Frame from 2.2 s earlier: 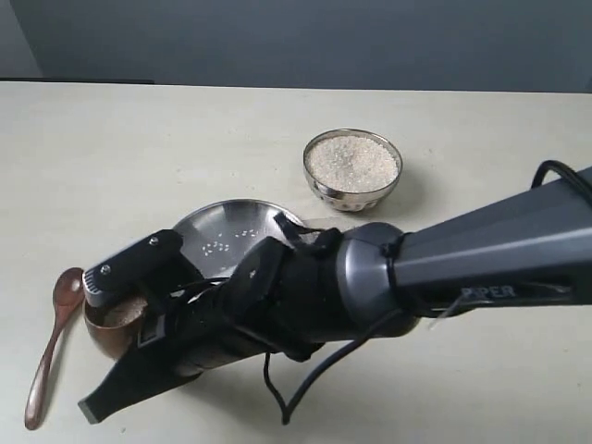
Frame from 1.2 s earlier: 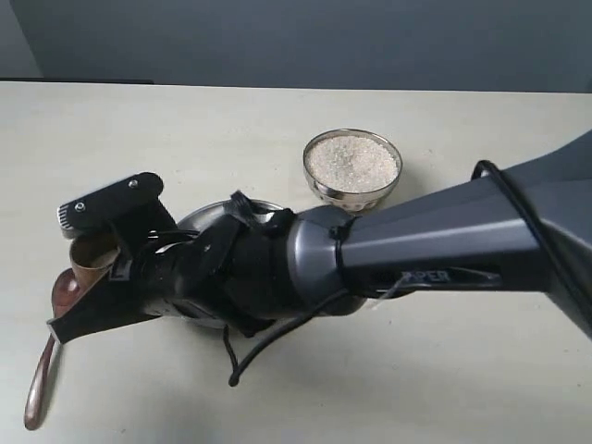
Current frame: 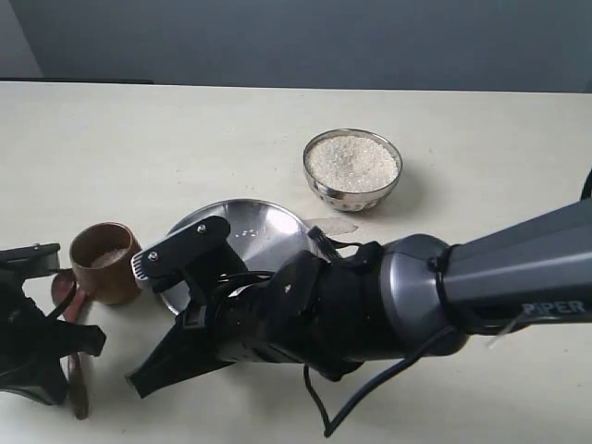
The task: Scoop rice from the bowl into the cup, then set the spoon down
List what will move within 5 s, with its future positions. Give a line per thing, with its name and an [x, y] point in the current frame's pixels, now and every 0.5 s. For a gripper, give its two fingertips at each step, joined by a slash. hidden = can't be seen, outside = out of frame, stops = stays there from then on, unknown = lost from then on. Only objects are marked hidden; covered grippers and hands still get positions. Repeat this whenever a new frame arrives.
reddish wooden spoon: [72, 335] hidden hidden hidden [81, 331] [77, 336] [75, 274] [170, 148] [350, 102] [359, 104] [378, 107]
robot's left gripper: [38, 384]/[39, 384] [61, 349]/[62, 349] outside outside outside outside outside outside outside outside outside
robot's right gripper: [181, 333]/[181, 333] [139, 358]/[155, 345] [76, 363]/[102, 342] [67, 372]/[110, 342] [59, 392]/[98, 364] [81, 391]/[115, 368] [54, 352]/[73, 337] [232, 153]/[243, 137] [383, 169]/[393, 155] [374, 158]/[389, 147] [401, 201]/[416, 193]

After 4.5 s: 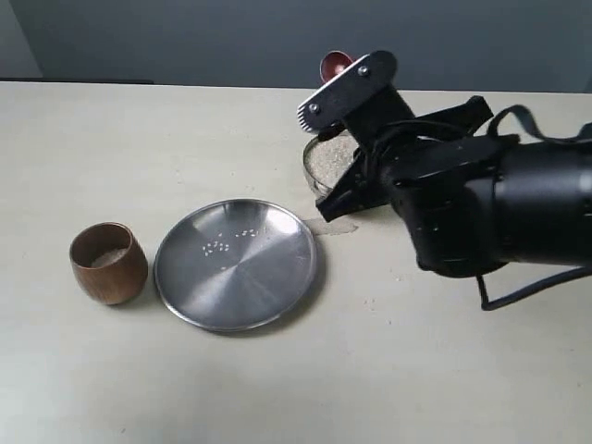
reddish wooden spoon: [359, 104] [378, 107] [397, 111] [415, 115] [404, 108] [393, 100] [383, 96] [367, 81] [345, 88] [343, 105] [352, 124]
robot's right gripper: [374, 158]/[389, 147] [401, 201]/[416, 193] [431, 158]/[444, 146] [428, 163]/[443, 153] [380, 153]/[396, 147] [386, 152]/[402, 145] [402, 152]/[418, 144] [393, 149]/[409, 142] [355, 161]/[370, 156] [357, 167]/[372, 161] [355, 188]/[370, 185]

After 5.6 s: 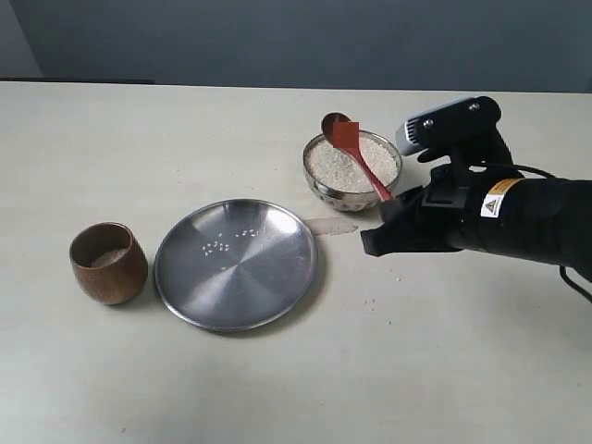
reddish wooden spoon: [360, 160] [379, 152] [398, 144] [410, 140] hidden hidden [376, 171] [377, 168] [374, 164] [384, 176] [376, 170]
robot's right gripper: [380, 214]/[394, 208] [404, 212]/[419, 206] [452, 172]/[466, 161] [433, 159]/[441, 144] [430, 174]/[436, 159] [416, 189]/[421, 175] [398, 205]/[407, 193] [380, 206]/[392, 196] [380, 197]/[393, 189] [388, 216]/[402, 209] [390, 207]/[405, 203]

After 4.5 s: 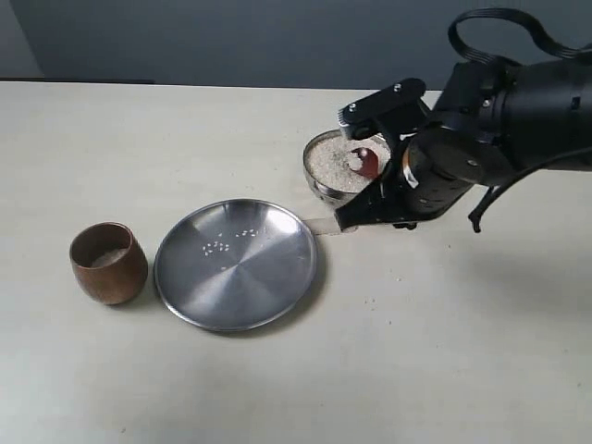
reddish wooden spoon: [384, 176] [376, 170] [367, 164] [301, 193] [216, 184] [154, 217] [145, 224] hidden hidden [161, 212] [214, 203]
robot's right gripper: [388, 216]/[402, 209] [390, 207]/[405, 203] [378, 203]/[393, 198] [326, 237]/[339, 227] [245, 229]/[259, 217] [194, 257]/[207, 242] [194, 257]/[203, 239] [187, 249]/[191, 229] [194, 247]/[196, 228] [198, 234]/[207, 218] [214, 241]/[230, 233]

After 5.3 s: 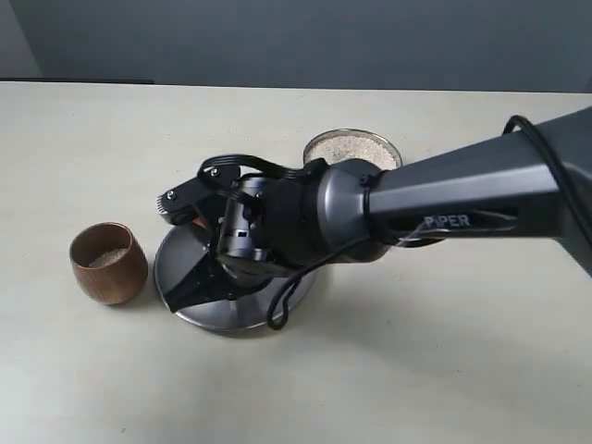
reddish wooden spoon: [222, 242] hidden [234, 255] stops
robot's right gripper: [226, 278]/[240, 270] [238, 290]/[252, 283] [232, 292]/[258, 278] [273, 183]/[274, 182] [389, 144]/[389, 143] [511, 189]/[512, 189] [508, 190]/[509, 190] outside outside outside outside

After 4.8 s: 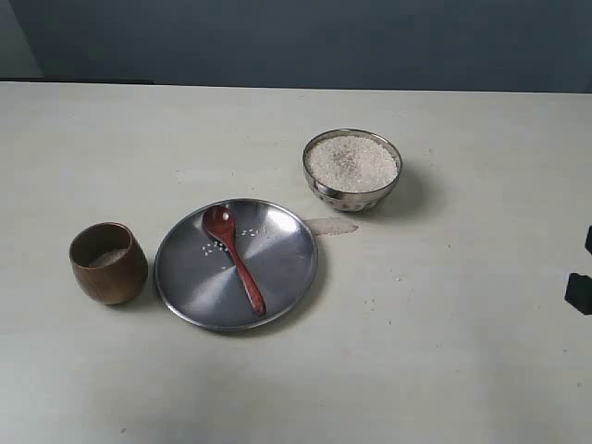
robot's right gripper: [590, 239]/[590, 239] outside outside outside outside outside outside outside outside stops

